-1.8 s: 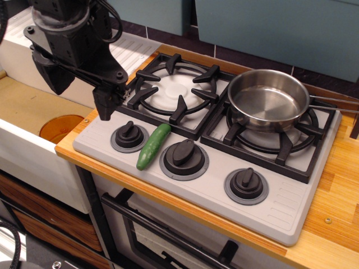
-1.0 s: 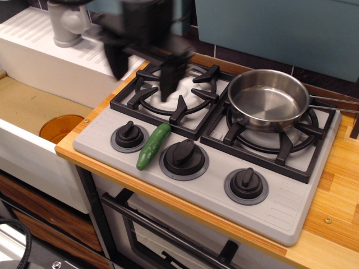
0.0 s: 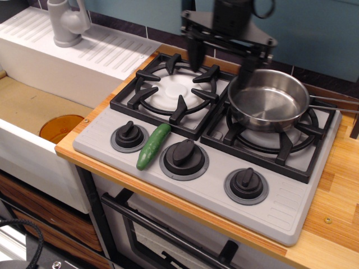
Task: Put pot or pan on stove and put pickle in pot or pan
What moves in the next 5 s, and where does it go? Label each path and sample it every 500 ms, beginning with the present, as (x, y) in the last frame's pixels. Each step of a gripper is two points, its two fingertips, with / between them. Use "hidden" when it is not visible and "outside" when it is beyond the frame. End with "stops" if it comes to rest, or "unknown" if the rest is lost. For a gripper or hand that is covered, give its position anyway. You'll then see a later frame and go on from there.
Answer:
steel pot with wire handle: (269, 101) (269, 101) (270, 101) (272, 110) (270, 116) (248, 101) (201, 83) (163, 76) (153, 75) (152, 76) (150, 78)
black robot gripper: (195, 71)/(240, 89) (211, 93)/(254, 110) (219, 103)/(257, 118) (223, 110)/(246, 118) (223, 109)/(233, 111) (206, 91)/(215, 95) (164, 75)/(170, 79) (130, 70)/(136, 73) (121, 66)/(133, 72) (117, 57)/(139, 68) (111, 47)/(140, 62)

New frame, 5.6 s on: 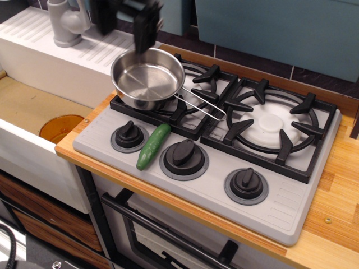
green pickle: (153, 146) (153, 146) (153, 146) (153, 146) (152, 146) (150, 146) (148, 148) (134, 131) (139, 94) (149, 71) (156, 64)
black robot gripper: (104, 35)/(141, 54) (111, 63)/(151, 89) (113, 96)/(155, 124) (117, 122)/(158, 148) (128, 142)/(162, 159) (135, 151)/(157, 161) (136, 155)/(155, 163) (123, 137)/(142, 145) (127, 99)/(146, 107) (138, 75)/(156, 84) (146, 67)/(163, 76)

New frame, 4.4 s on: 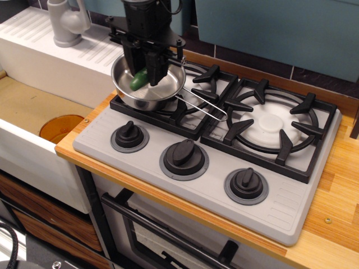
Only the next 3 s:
green pickle: (148, 73) (155, 65) (159, 81) (161, 89) stops
black robot gripper: (136, 76)/(155, 85) (144, 68)/(162, 78) (143, 64)/(170, 77) (132, 68)/(166, 83) (127, 57)/(162, 72) (125, 41)/(161, 57) (123, 26)/(159, 41)

